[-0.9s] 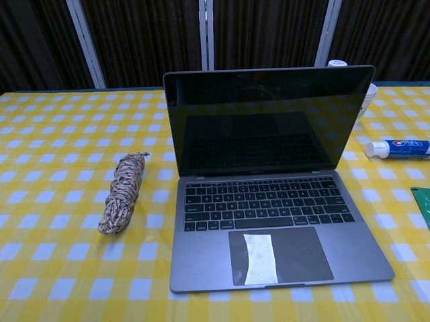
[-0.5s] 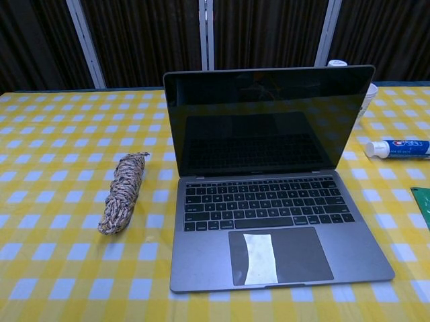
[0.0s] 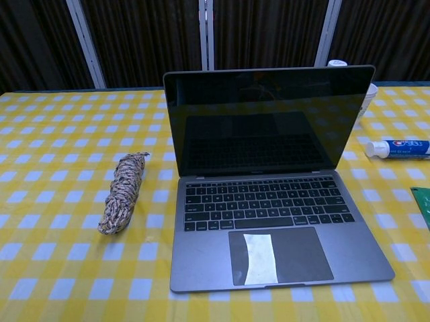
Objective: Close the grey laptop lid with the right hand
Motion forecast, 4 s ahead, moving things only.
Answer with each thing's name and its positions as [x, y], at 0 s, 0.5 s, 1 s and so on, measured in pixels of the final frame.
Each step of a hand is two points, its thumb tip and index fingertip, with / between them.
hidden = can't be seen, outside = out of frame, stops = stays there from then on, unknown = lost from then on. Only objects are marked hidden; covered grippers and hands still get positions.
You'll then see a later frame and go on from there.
grey laptop: [270, 178] [270, 178] [270, 178] [271, 186] [273, 203] [276, 224] [276, 229] stops
right five-fingered robot hand: outside [364, 3]/[302, 22] [331, 38]/[277, 54] [336, 53]/[279, 74] [349, 95]/[286, 120] [365, 166]/[298, 188] [370, 220]/[309, 235] [373, 244]/[312, 255] [371, 217]/[307, 229]

